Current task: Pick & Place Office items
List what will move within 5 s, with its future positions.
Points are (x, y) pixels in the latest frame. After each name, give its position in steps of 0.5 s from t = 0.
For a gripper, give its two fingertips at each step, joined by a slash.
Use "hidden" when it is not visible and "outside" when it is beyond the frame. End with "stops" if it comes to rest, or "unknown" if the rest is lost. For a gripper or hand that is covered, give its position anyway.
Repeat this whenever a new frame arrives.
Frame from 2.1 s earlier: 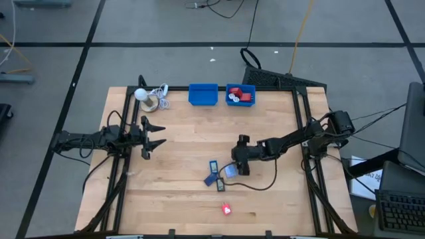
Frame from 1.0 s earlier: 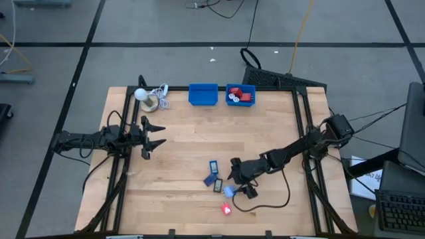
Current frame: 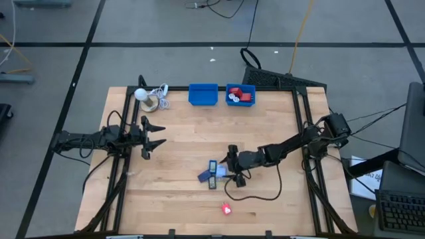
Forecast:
light blue charger: (220, 171) (219, 154) (222, 149) (220, 155) (219, 157) (223, 151) stops
robot's right gripper: (221, 174)/(219, 162) (221, 155)/(223, 144) (224, 153)/(228, 142) (218, 161)/(219, 149) (216, 163)/(218, 152) (225, 157)/(228, 146) (225, 153)/(225, 142) (224, 154)/(224, 143) stops

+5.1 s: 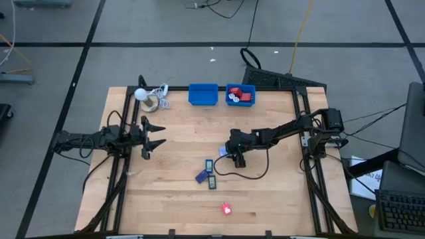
light blue charger: (224, 151) (224, 151) (224, 150) (225, 145) (230, 132) (237, 113) (242, 102) (245, 93) (247, 90) (246, 92) hidden
robot's right gripper: (226, 154)/(225, 146) (226, 154)/(225, 146) (226, 154)/(225, 146) (223, 149)/(223, 140) (231, 136)/(231, 127) (235, 116)/(238, 108) (244, 96)/(249, 90) (246, 93)/(252, 89) (245, 94)/(251, 90) (243, 92)/(250, 87) (237, 92)/(245, 86)

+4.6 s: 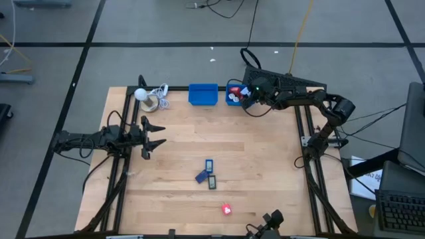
robot's right gripper: (243, 92)/(250, 87) (235, 93)/(242, 86) (220, 116)/(225, 107) (215, 148)/(216, 136) (220, 180)/(218, 167) (237, 214)/(231, 201) (230, 222)/(224, 209) (224, 214)/(220, 202) stops

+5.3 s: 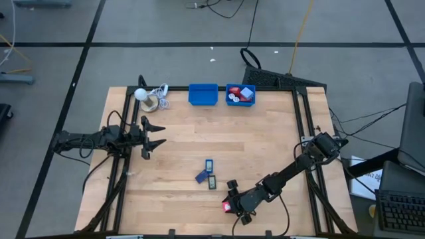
pink charger: (226, 206) (226, 206) (226, 206) (228, 209) (231, 214) (245, 230) (253, 232) (252, 231) (251, 230) (241, 218) (225, 197)
robot's right gripper: (225, 211)/(222, 203) (225, 211)/(222, 203) (225, 211)/(222, 203) (227, 212)/(224, 204) (230, 220)/(225, 212) (249, 236)/(240, 231) (258, 238)/(249, 233) (258, 238)/(248, 233) (258, 237)/(248, 233) (247, 226)/(238, 221) (225, 200)/(219, 193)

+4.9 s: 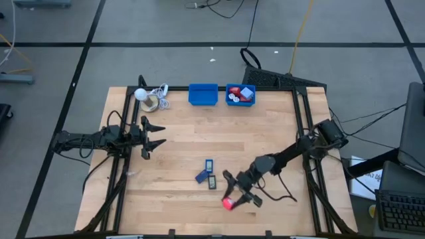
pink charger: (228, 204) (216, 180) (215, 148) (214, 116) (222, 95) (234, 89) (235, 90) stops
robot's right gripper: (230, 207)/(223, 201) (218, 183)/(213, 175) (211, 165)/(208, 158) (204, 118)/(207, 112) (217, 91)/(222, 87) (230, 86)/(235, 83) (232, 89)/(237, 86) (231, 91)/(237, 87) (231, 85)/(238, 80) (249, 116)/(251, 107) (266, 120)/(269, 111)

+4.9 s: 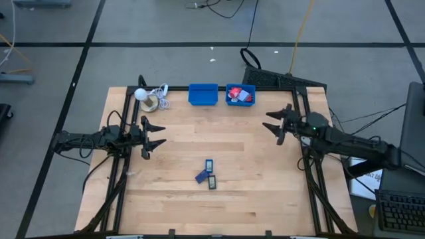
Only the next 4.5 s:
robot's left gripper: (166, 128)/(167, 140) (164, 126)/(164, 137) (165, 126)/(165, 134) (181, 154)/(182, 163) (195, 165)/(197, 176) (197, 167)/(198, 177) (198, 167)/(201, 177) (198, 168)/(201, 178) (199, 171)/(202, 182) (200, 173)/(204, 184)

